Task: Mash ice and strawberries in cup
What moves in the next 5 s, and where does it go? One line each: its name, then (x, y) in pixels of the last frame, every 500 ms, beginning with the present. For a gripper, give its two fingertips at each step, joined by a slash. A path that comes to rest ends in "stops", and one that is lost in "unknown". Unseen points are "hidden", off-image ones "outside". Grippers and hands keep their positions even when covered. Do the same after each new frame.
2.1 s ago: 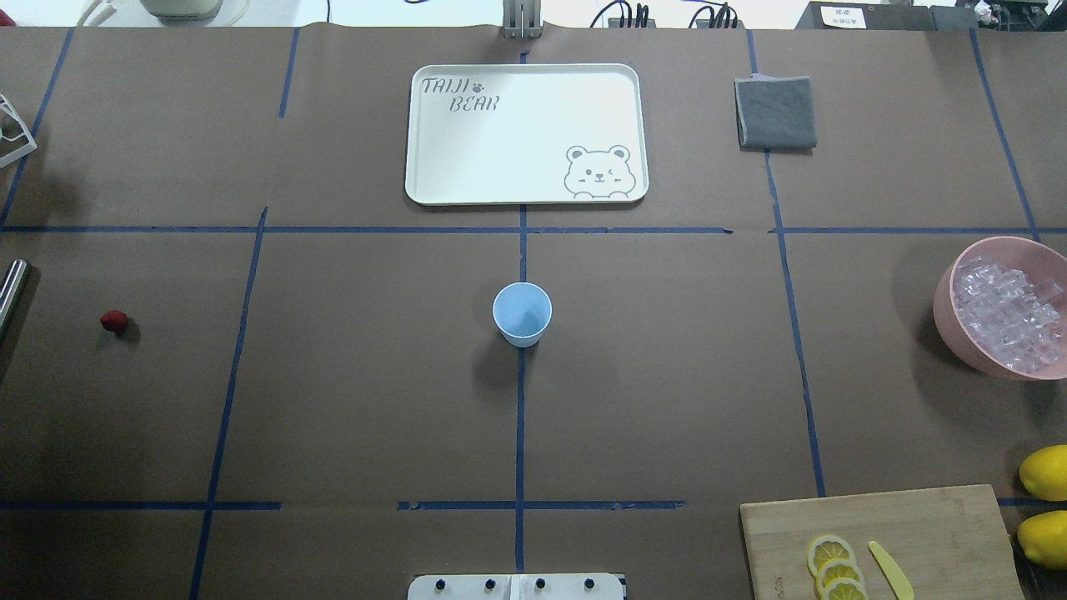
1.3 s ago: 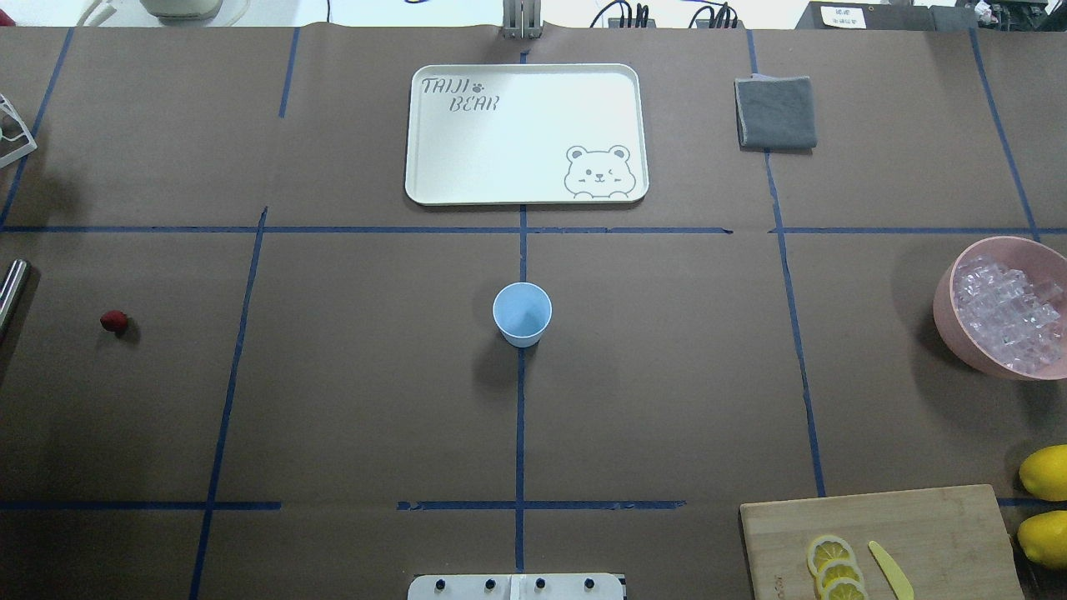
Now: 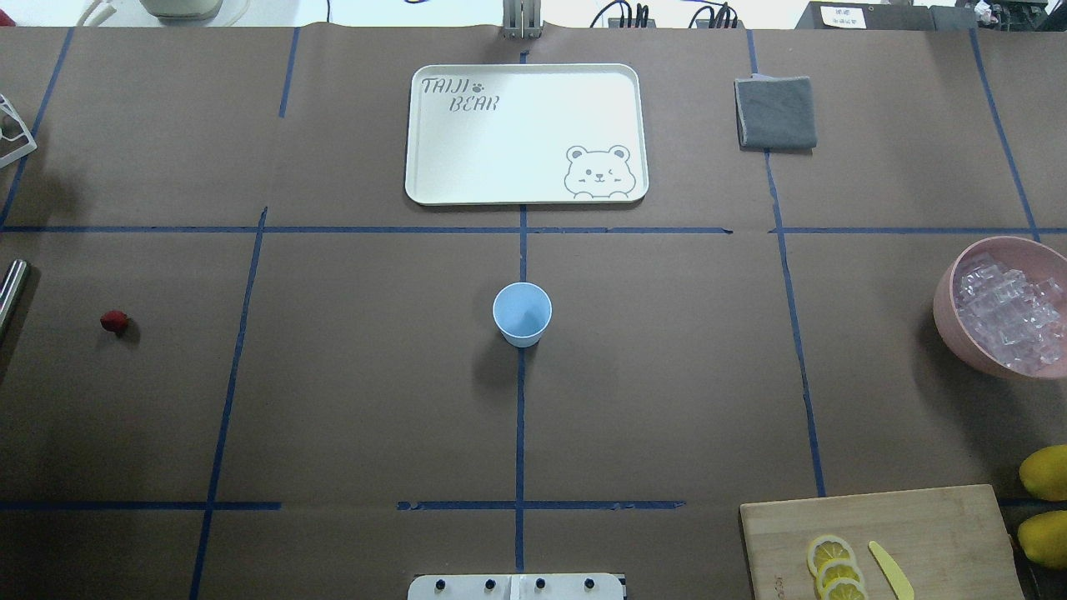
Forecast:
robot's right gripper: outside (1056, 282)/outside (1051, 300)/outside (1040, 313)/outside (1042, 322)/outside (1038, 328)/outside (1037, 333)/(1065, 317) (1035, 334)/(1062, 318) (1040, 330)/(1054, 322) outside outside

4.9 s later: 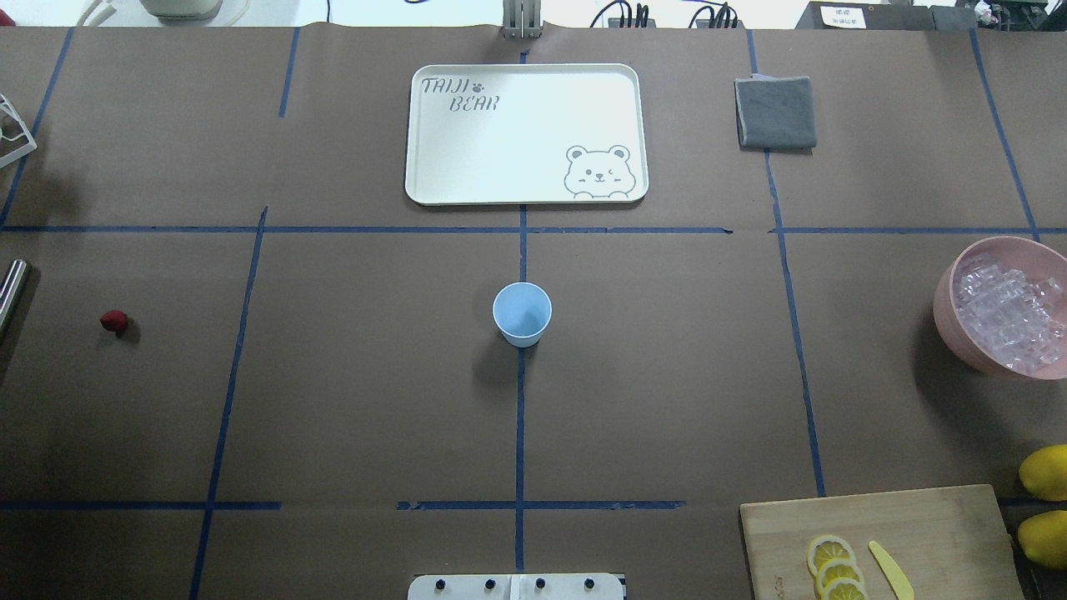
clear ice cube: hidden (979, 197) (787, 239) (624, 286) (558, 306) (540, 310) (523, 314) (521, 317) stops
robot's right gripper: outside (1005, 215)/(1021, 210) (773, 237)/(790, 235) (602, 293)/(620, 293) (524, 307)/(541, 309) (518, 311)/(534, 313) (517, 313)/(533, 314) (510, 312)/(536, 314) (490, 308)/(554, 312) (487, 306)/(556, 310) (490, 280)/(562, 287)

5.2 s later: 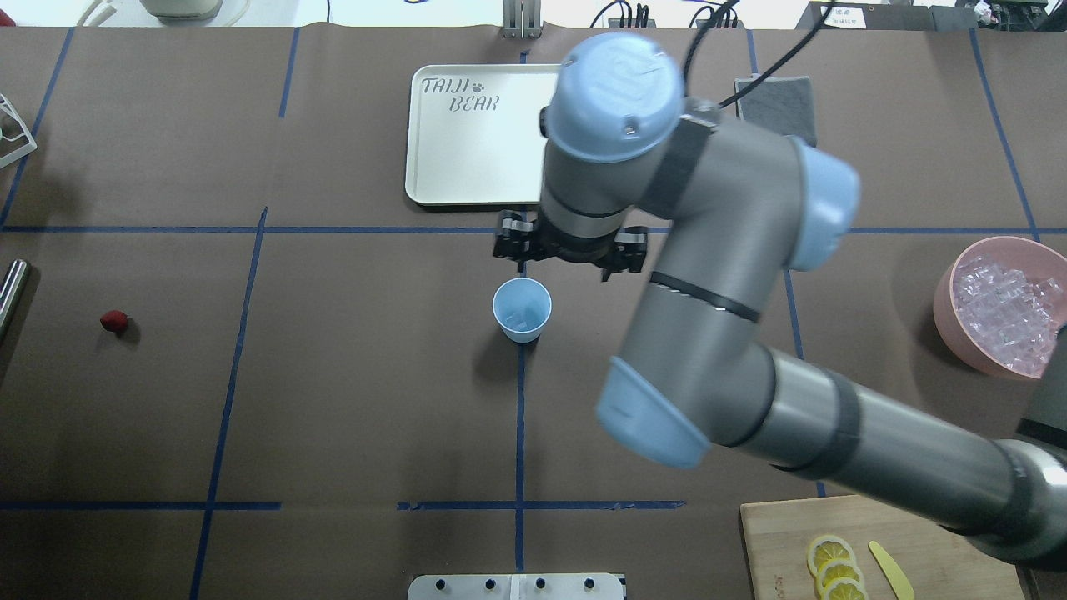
robot's right gripper: (528, 264)/(604, 272) (701, 256)/(784, 264) (869, 291)/(946, 288) (981, 302)/(1054, 293) (997, 307)/(1065, 297) (991, 316)/(1051, 310) (995, 328)/(1043, 322) (998, 333)/(1044, 328) (998, 335)/(1043, 330) (996, 338)/(1041, 333) (988, 346)/(1032, 340)

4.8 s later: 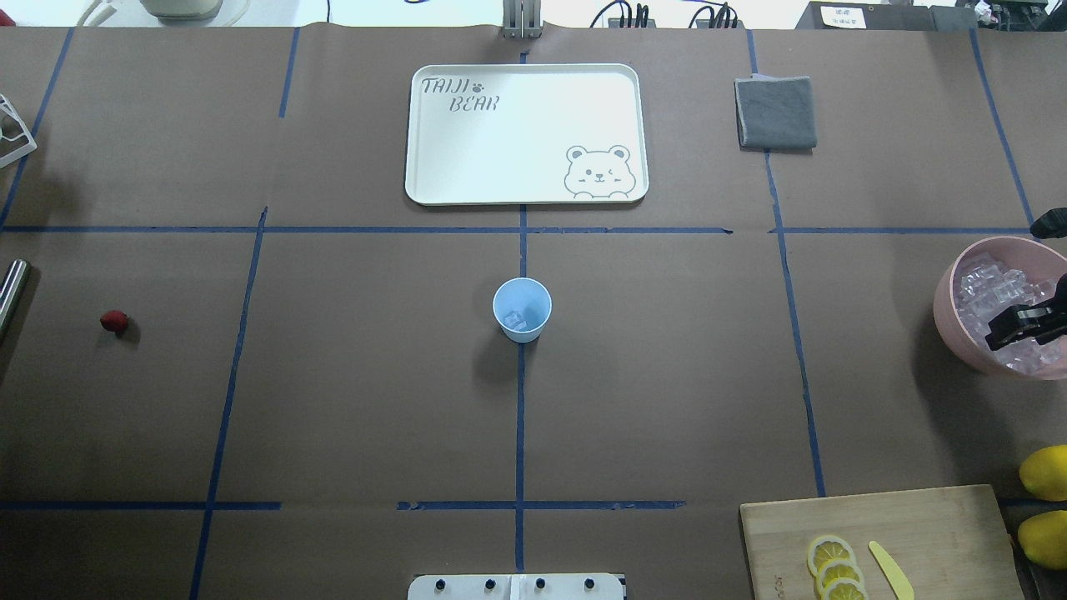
clear ice cube: (1007, 347) (1007, 347) (1005, 329) (1003, 299) (991, 268) (809, 230) (611, 267) (531, 297) (521, 304) stops
robot's right gripper: (991, 343)/(1035, 338) (989, 347)/(1031, 341) (999, 344)/(1017, 341) (1012, 325)/(1028, 323) (981, 267)/(998, 265) (796, 230)/(815, 229) (597, 273)/(615, 273) (520, 300)/(536, 300) (515, 307)/(531, 308) (512, 307)/(530, 308) (503, 305)/(538, 306)

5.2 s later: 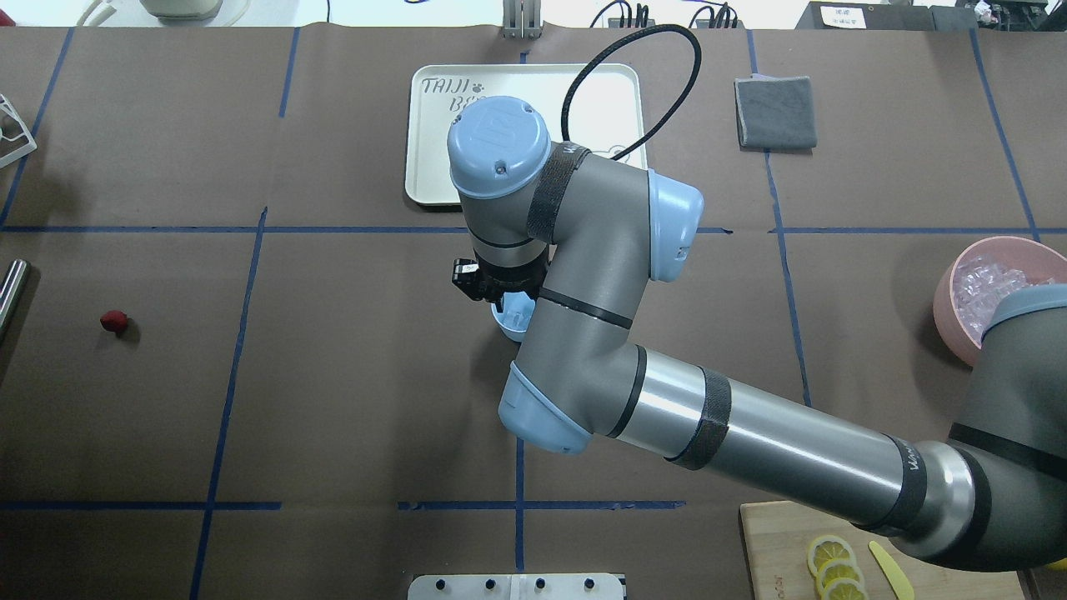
robot's right gripper: (503, 305)/(538, 306) (495, 303)/(544, 305) (492, 273)/(563, 278) (632, 231)/(707, 234) (830, 222)/(906, 219) (955, 250)/(1029, 239) (1005, 279)/outside (1005, 289)/(1065, 278) (991, 290)/(1049, 278) (982, 293)/(1035, 282) (989, 298)/(1035, 289)

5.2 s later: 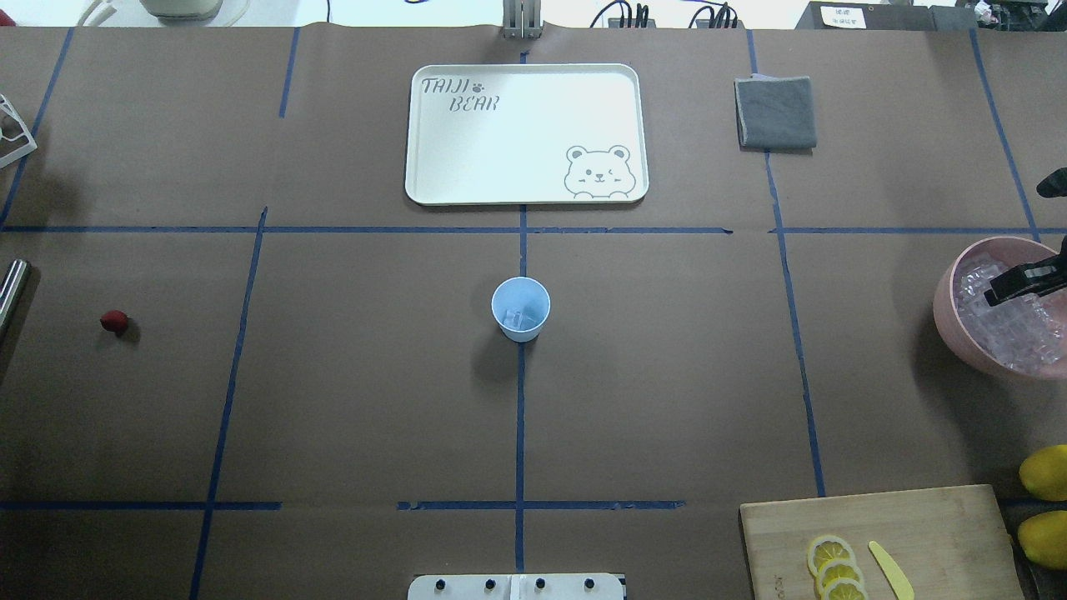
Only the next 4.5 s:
clear ice cube: (1007, 302) (1007, 302) (1007, 302) (1008, 300) (1008, 288) (897, 259) (726, 272) (623, 292) (545, 307) (517, 307)
robot's right gripper: (990, 299)/(1035, 290) (990, 300)/(1035, 291) (993, 303)/(1029, 295) (1005, 303)/(1018, 300) (1008, 294)/(1023, 291) (926, 252)/(942, 249) (709, 274)/(726, 273) (564, 300)/(581, 301) (526, 309)/(543, 311) (510, 307)/(526, 309)

